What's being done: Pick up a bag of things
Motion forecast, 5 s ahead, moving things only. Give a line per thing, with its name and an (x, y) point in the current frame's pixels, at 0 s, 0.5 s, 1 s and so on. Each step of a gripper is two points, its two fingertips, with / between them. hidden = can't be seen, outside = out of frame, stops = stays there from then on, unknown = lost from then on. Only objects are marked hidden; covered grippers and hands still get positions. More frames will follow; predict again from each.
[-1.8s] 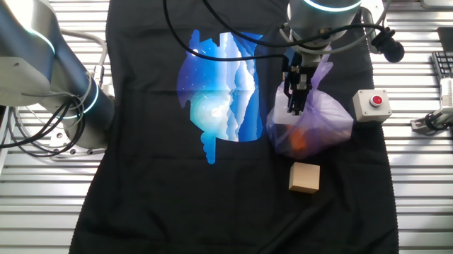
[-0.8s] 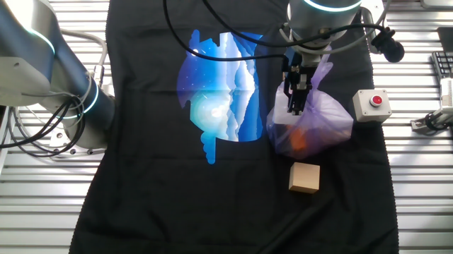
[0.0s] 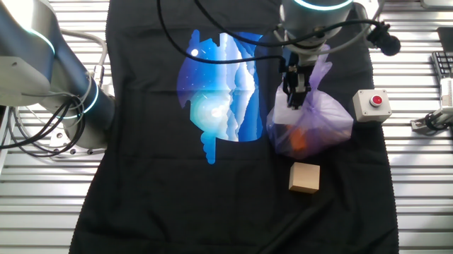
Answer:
gripper: (287, 76)/(292, 105) (289, 85)/(292, 98) (289, 91)/(289, 91) (290, 91)/(290, 91) (290, 91)/(290, 91) (290, 91)/(290, 91) (289, 89)/(290, 93) (291, 79)/(298, 101) (312, 73)/(325, 110) (319, 79)/(332, 116) (314, 84)/(327, 121)

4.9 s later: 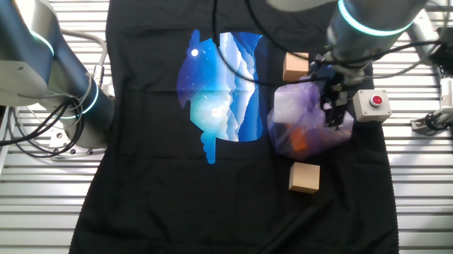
gripper: (314, 84)/(327, 121) (309, 87)/(321, 124) (307, 90)/(319, 126) (306, 93)/(318, 128) (306, 94)/(318, 129) (307, 98)/(316, 126) (308, 103)/(314, 124) (310, 110)/(312, 117) stops

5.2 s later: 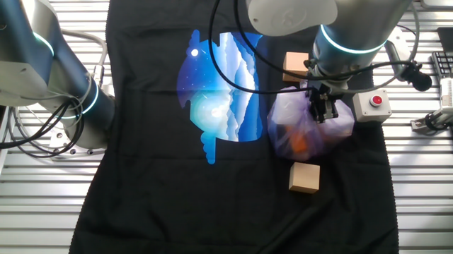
purple plastic bag of items: (309, 121) (309, 120) (309, 116) (309, 114) (309, 110) (309, 107) (307, 104) (304, 103) (302, 101) (298, 100) (293, 98)
gripper: (312, 109)/(314, 116) (313, 107)/(315, 115) (316, 103)/(318, 111) (318, 100)/(320, 108) (318, 97)/(320, 105) (318, 93)/(320, 101) (318, 87)/(320, 95) (317, 83)/(318, 91) (316, 77)/(318, 85) (314, 69)/(315, 75) (316, 70)/(316, 73)

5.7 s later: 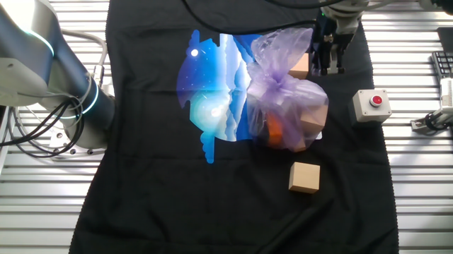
gripper: (316, 70)/(316, 73) (315, 70)/(316, 73) (315, 73)/(315, 77) (319, 84)/(319, 84) (317, 84)/(317, 84) (325, 88)/(325, 88) (317, 84)/(317, 84) (309, 84)/(310, 88) (298, 77)/(300, 98) (293, 62)/(296, 100) (287, 59)/(289, 96)

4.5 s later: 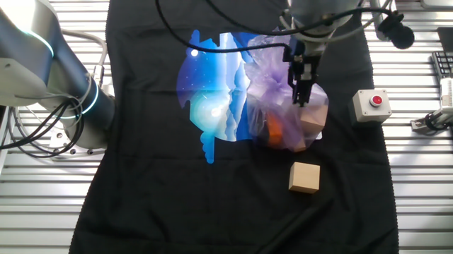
gripper: (293, 62)/(296, 100) (287, 59)/(288, 96) (281, 59)/(281, 94) (276, 61)/(275, 96) (275, 60)/(273, 95) (276, 59)/(274, 94) (277, 63)/(275, 98) (277, 72)/(276, 101) (278, 75)/(277, 103) (281, 74)/(281, 102) (281, 78)/(281, 100)

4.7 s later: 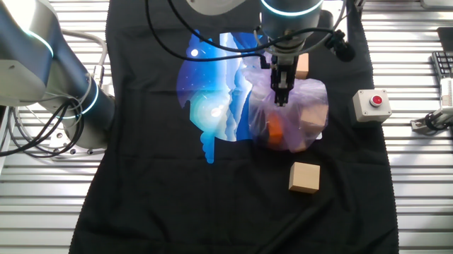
purple plastic bag of items: (285, 103) (285, 104) (285, 104) (286, 105) (289, 105) (291, 104) (292, 101) (293, 97) (294, 92) (295, 87) (298, 84)
gripper: (282, 74)/(281, 101) (281, 79)/(281, 99) (282, 84)/(281, 94) (282, 89)/(282, 89) (291, 88)/(291, 88) (297, 83)/(297, 83) (298, 81)/(298, 82) (303, 76)/(303, 76) (305, 71)/(305, 71) (307, 66)/(307, 66) (310, 59)/(310, 59)

